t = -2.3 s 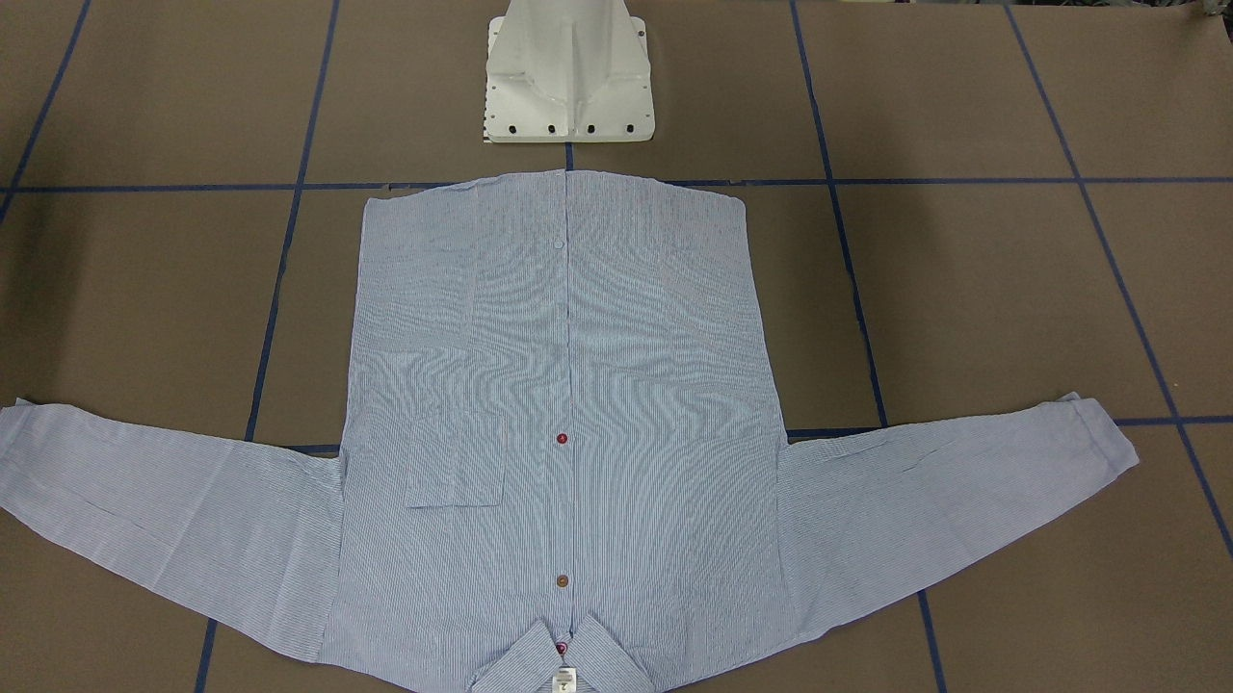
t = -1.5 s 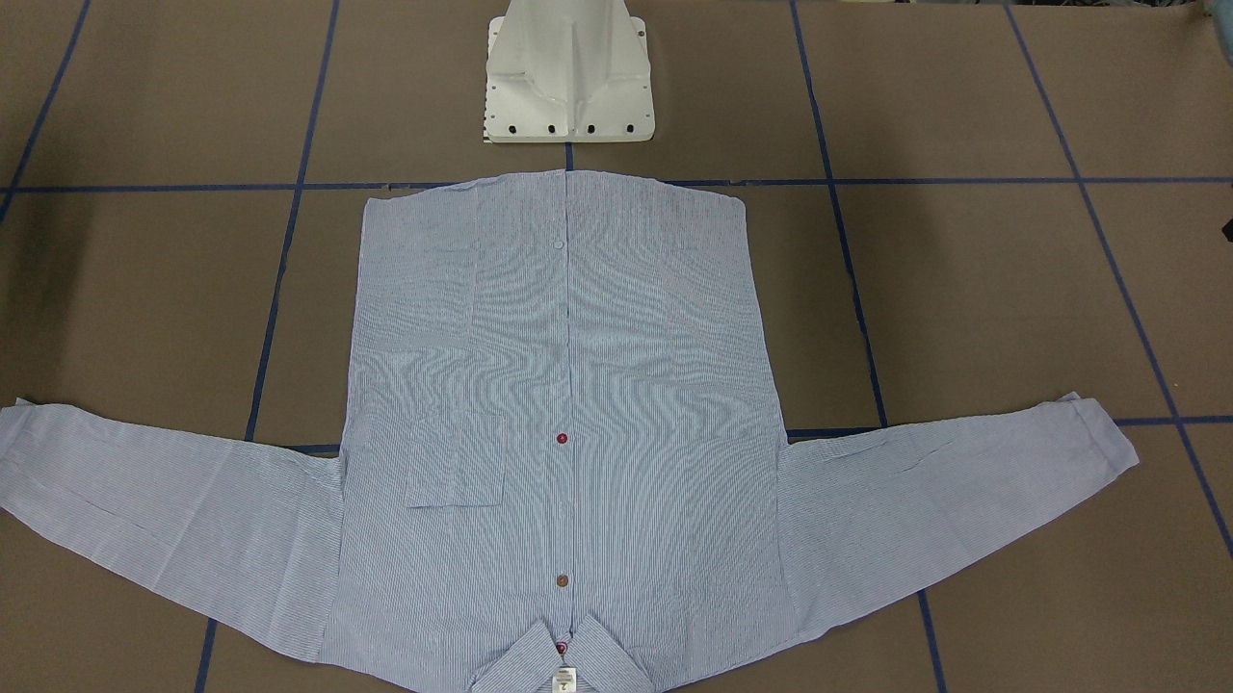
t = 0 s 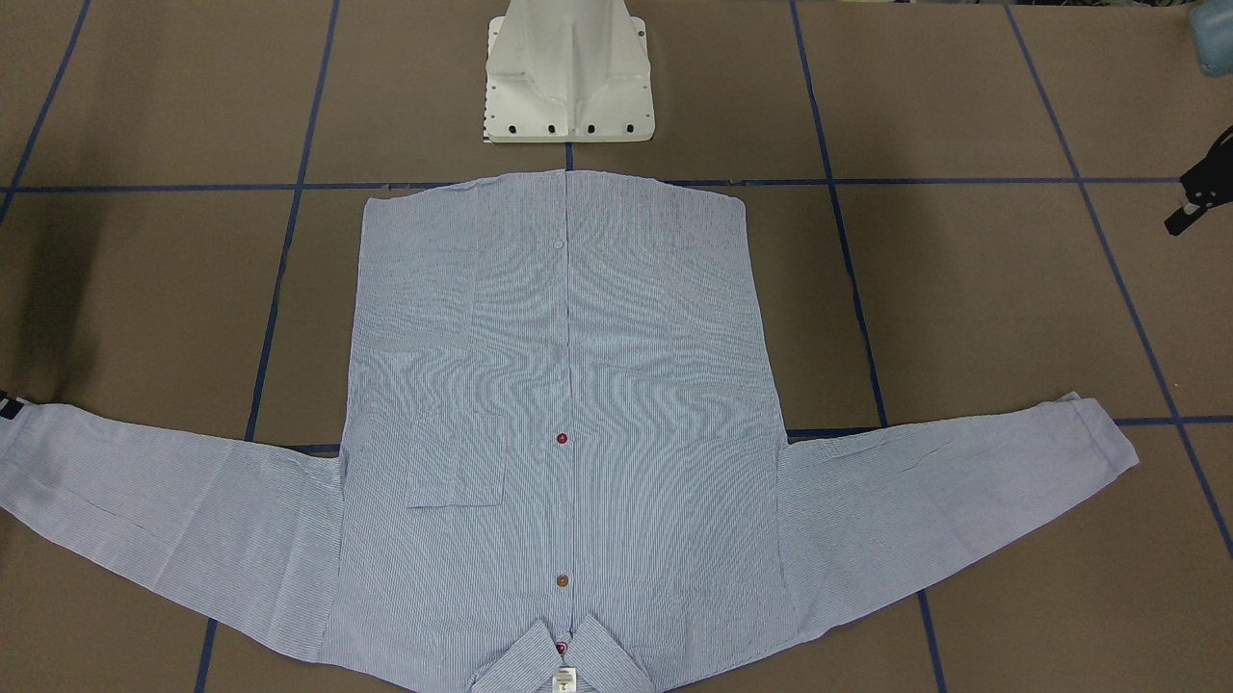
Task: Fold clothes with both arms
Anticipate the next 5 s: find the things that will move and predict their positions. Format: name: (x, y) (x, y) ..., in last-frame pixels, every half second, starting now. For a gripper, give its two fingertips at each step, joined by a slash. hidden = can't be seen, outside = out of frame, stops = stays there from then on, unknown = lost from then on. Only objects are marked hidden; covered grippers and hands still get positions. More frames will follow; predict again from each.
light blue striped shirt: (557, 462) (557, 462) (556, 462) (555, 462) (554, 462) (557, 462) (571, 462) (585, 460) (601, 454) (616, 449) (616, 449)
robot's right gripper: (17, 411)/outside (40, 410)/outside (46, 417)/outside (46, 422)/(5, 402) (26, 412)/(24, 411) (11, 421)/(10, 421) (37, 454)/(36, 453) (267, 474)/(266, 474) (537, 446)/(536, 446) (615, 442)/(614, 442) (683, 433)/(636, 427)

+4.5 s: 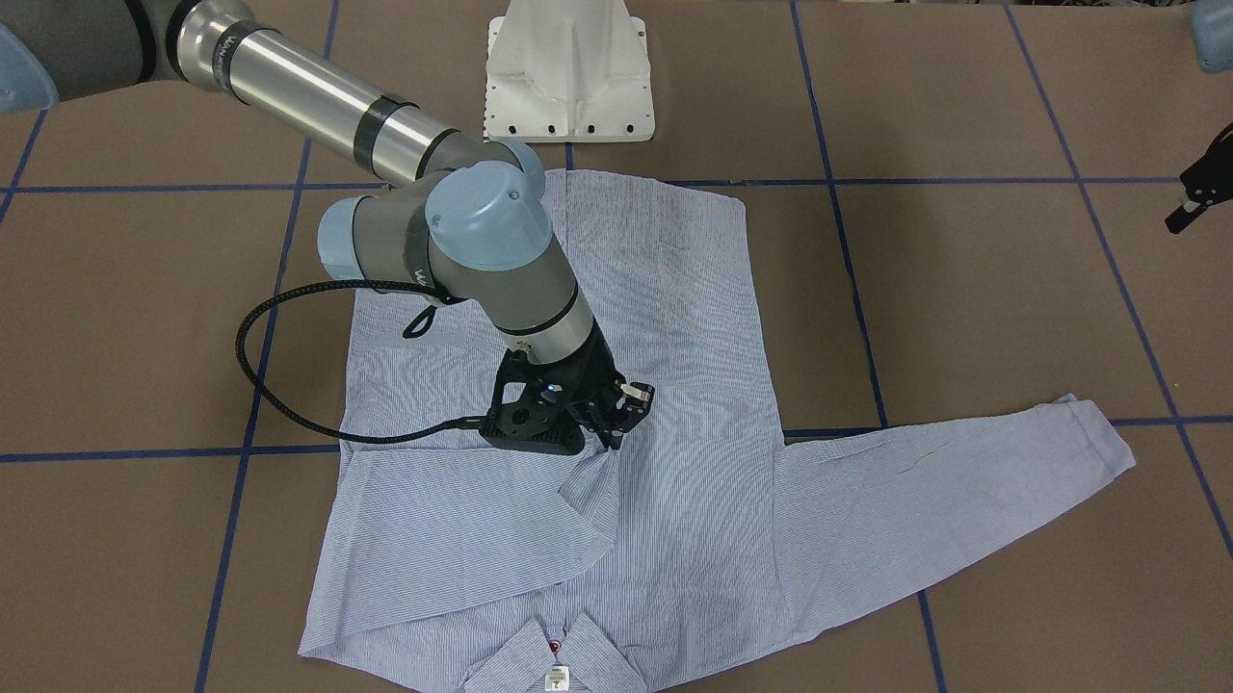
light blue striped shirt: (616, 449) (616, 449) (616, 449) (616, 449) (616, 449) (616, 449) (616, 449) (613, 448) (601, 447) (589, 445) (576, 442)
robot's left gripper: outside/(1173, 230) outside/(1173, 235) (1216, 282)/(1147, 262) (1179, 338)/(1121, 332) (1152, 393)/(1099, 391) (1119, 410)/(1076, 408) (1099, 411)/(1070, 410) (1081, 411)/(1081, 411) (1053, 434)/(1053, 434) (868, 428)/(868, 428) (609, 387)/(609, 387)
robot's right gripper: (616, 442)/(614, 442) (684, 432)/(636, 427) (681, 422)/(607, 410) (519, 425)/(453, 405) (365, 409)/(304, 390) (312, 407)/(254, 386) (313, 401)/(255, 381) (315, 400)/(257, 380) (297, 396)/(237, 378) (228, 400)/(170, 379) (181, 403)/(127, 378)

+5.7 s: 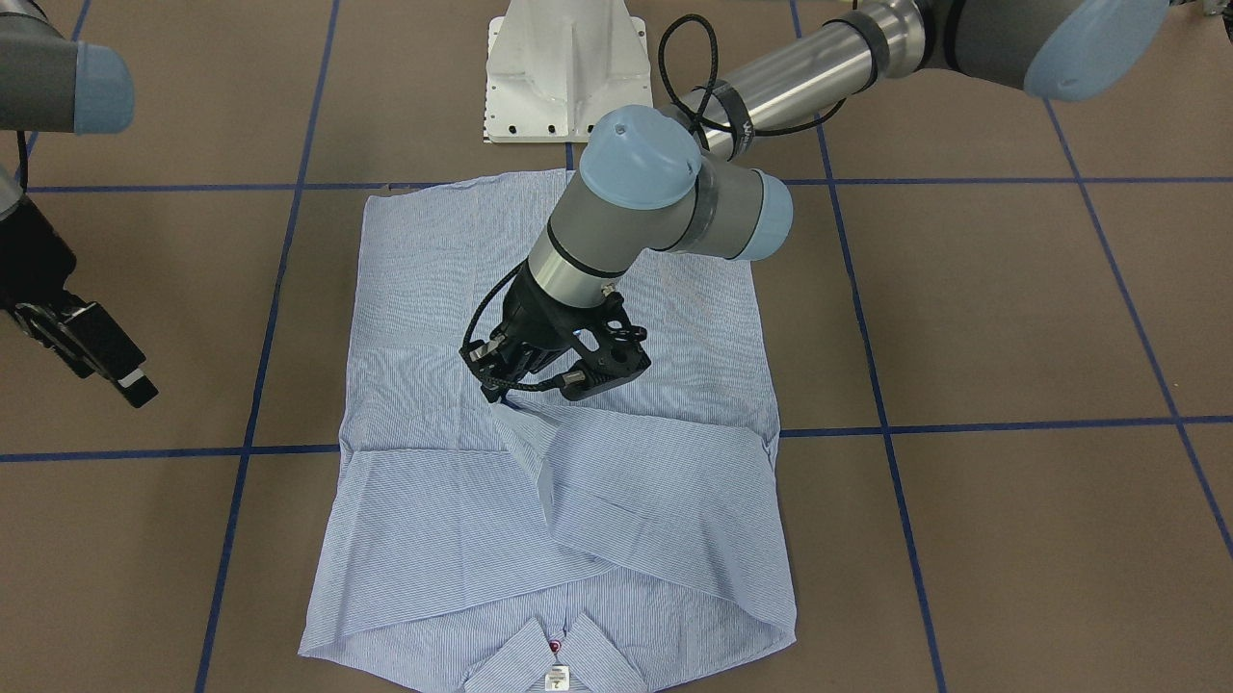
robot's left gripper: (492, 395)/(491, 396) (475, 393)/(462, 397) (477, 370)/(427, 383) (584, 320)/(541, 323) (665, 288)/(624, 286) (677, 281)/(637, 278) (681, 283)/(641, 280) (687, 286)/(647, 284) (689, 286)/(649, 284) (690, 286)/(651, 284) (690, 264)/(650, 262)
robot's right gripper: (146, 400)/(95, 374) (146, 399)/(96, 372) (162, 373)/(112, 349) (301, 297)/(252, 278) (380, 241)/(336, 218) (382, 217)/(348, 191) (380, 212)/(348, 187) (387, 210)/(354, 184) (389, 210)/(358, 186) (379, 200)/(375, 197) (382, 190)/(382, 189)

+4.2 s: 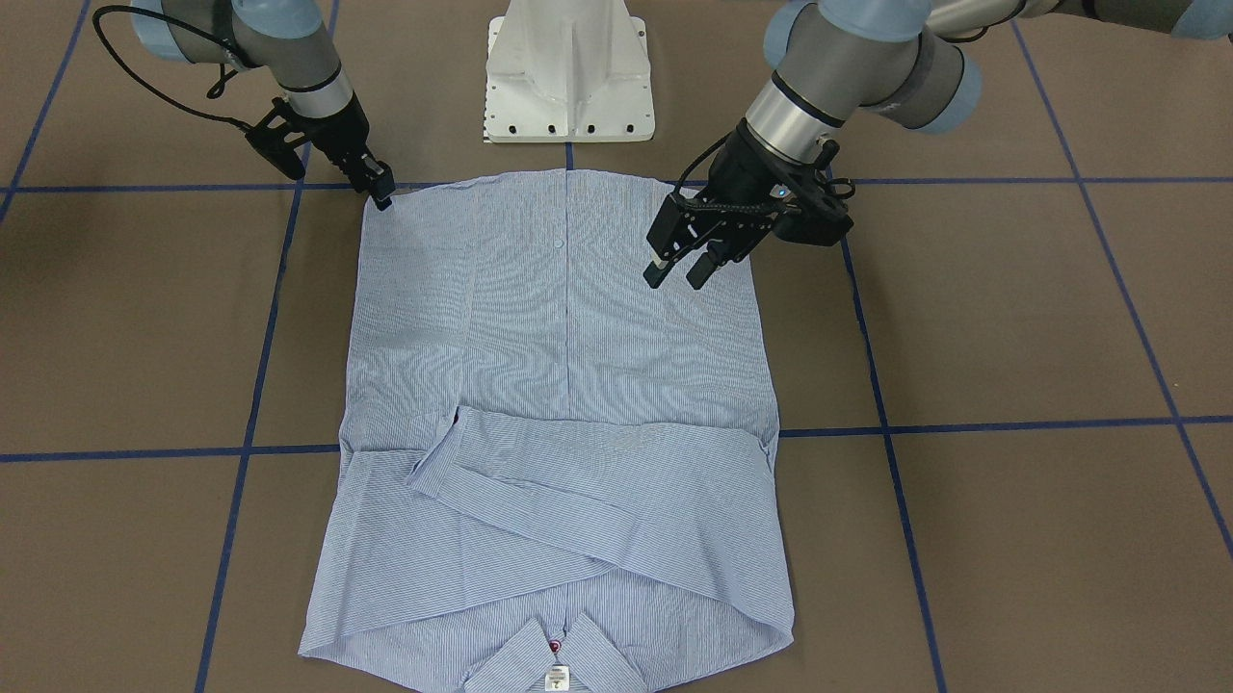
robot's left gripper: (690, 286)/(650, 284) (690, 285)/(650, 283) (706, 226)/(661, 223) (741, 178)/(691, 182) (747, 178)/(706, 186) (754, 187)/(719, 195) (752, 194)/(723, 201) (755, 202)/(729, 208) (755, 205)/(730, 210) stops
robot's right gripper: (388, 208)/(361, 188) (379, 196)/(379, 196) (381, 186)/(381, 186) (379, 183)/(379, 183) (377, 183)/(377, 183) stops

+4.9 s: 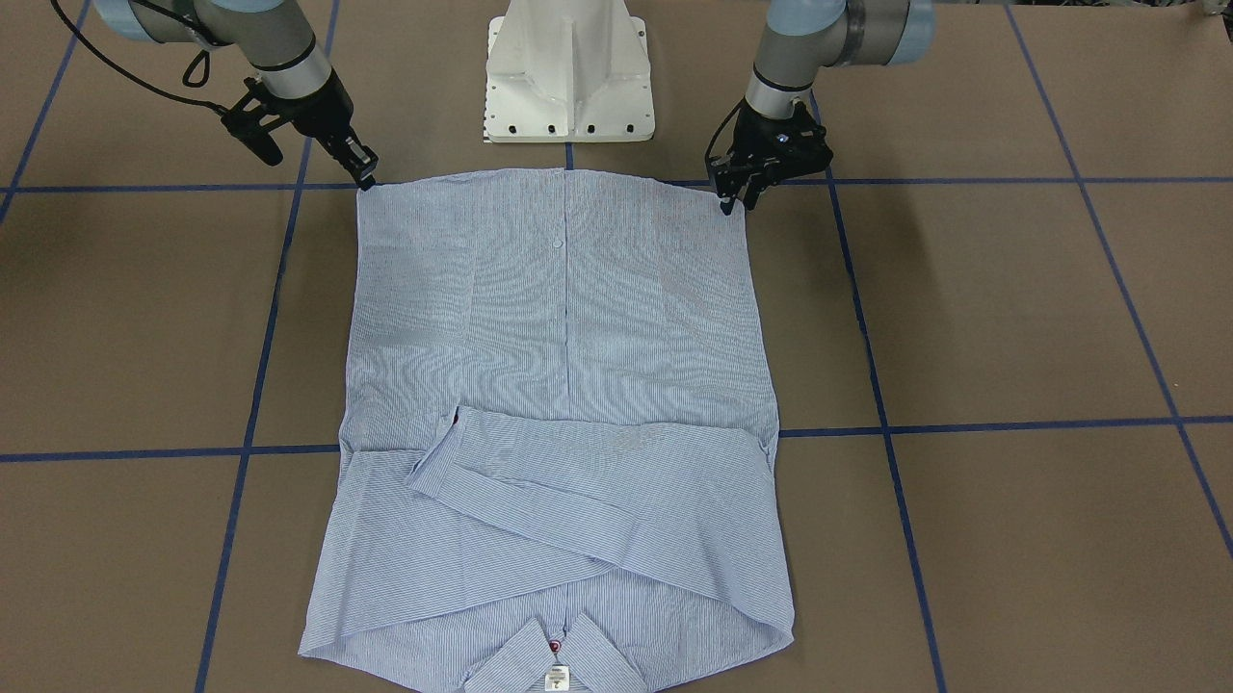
light blue striped shirt: (557, 435) (557, 435) (558, 432) (561, 419) (564, 407) (565, 396) (559, 388) (553, 394) (561, 443) (565, 471) (567, 484)
robot's left gripper: (748, 207)/(724, 212) (732, 207)/(730, 208) (724, 189)/(724, 189) (729, 161)/(729, 161) (731, 147)/(731, 147) (728, 138)/(727, 139) (755, 190)/(755, 190) (794, 223)/(794, 223) (814, 268)/(814, 269) (817, 379)/(817, 379) (805, 470)/(805, 470)
robot's right gripper: (369, 187)/(369, 187) (369, 187)/(369, 187) (369, 186)/(369, 186) (364, 171)/(364, 171) (373, 154)/(372, 154) (363, 160)/(362, 160) (313, 164)/(313, 164) (266, 181)/(266, 181) (279, 270)/(279, 270) (297, 365)/(297, 364) (313, 457)/(313, 457)

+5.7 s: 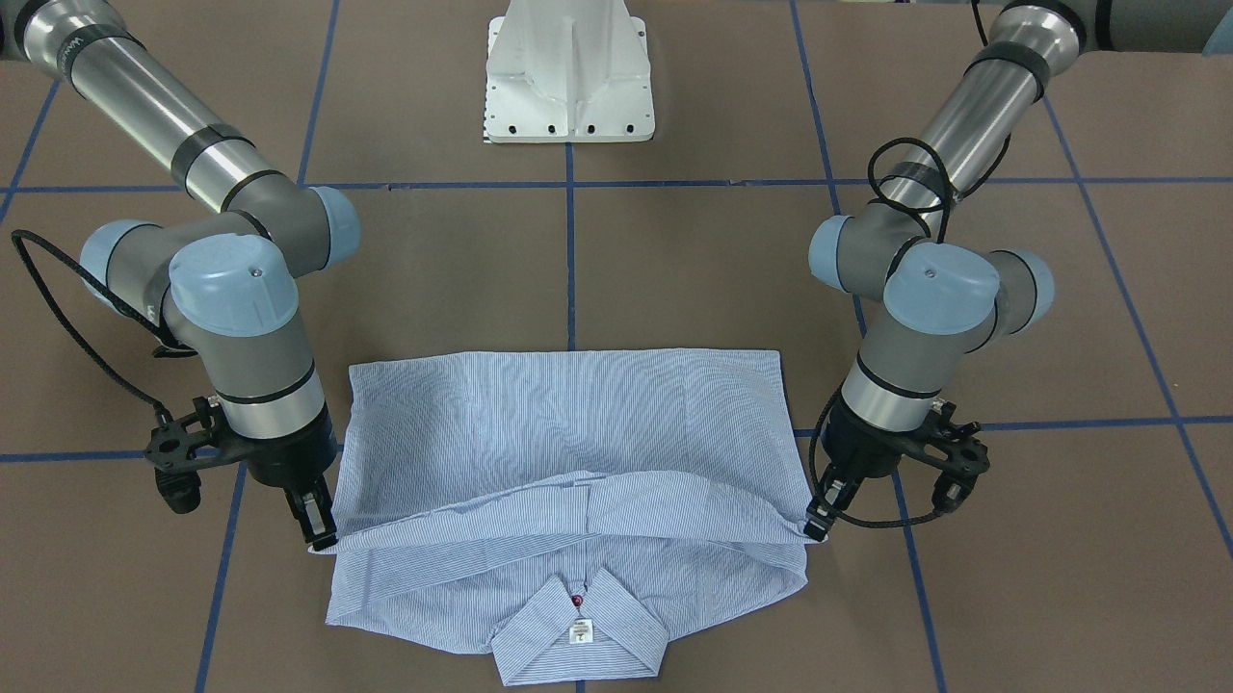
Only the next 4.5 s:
light blue striped shirt: (568, 500) (568, 501) (567, 502) (566, 502) (566, 502) (566, 502) (566, 502) (566, 501) (544, 442) (528, 398)
robot's left gripper: (812, 533)/(812, 534) (813, 547)/(811, 548) (852, 555)/(827, 581) (868, 544)/(842, 568) (878, 534)/(853, 557) (880, 532)/(855, 555) (883, 530)/(859, 553) (884, 530)/(860, 553) (881, 529)/(857, 551) (849, 470)/(823, 488)
robot's right gripper: (326, 542)/(326, 542) (322, 561)/(322, 559) (332, 589)/(322, 557) (364, 509)/(342, 459) (377, 404)/(355, 366) (379, 396)/(356, 359) (375, 401)/(353, 364) (374, 390)/(365, 375) (373, 316)/(372, 316) (423, 159)/(423, 158)

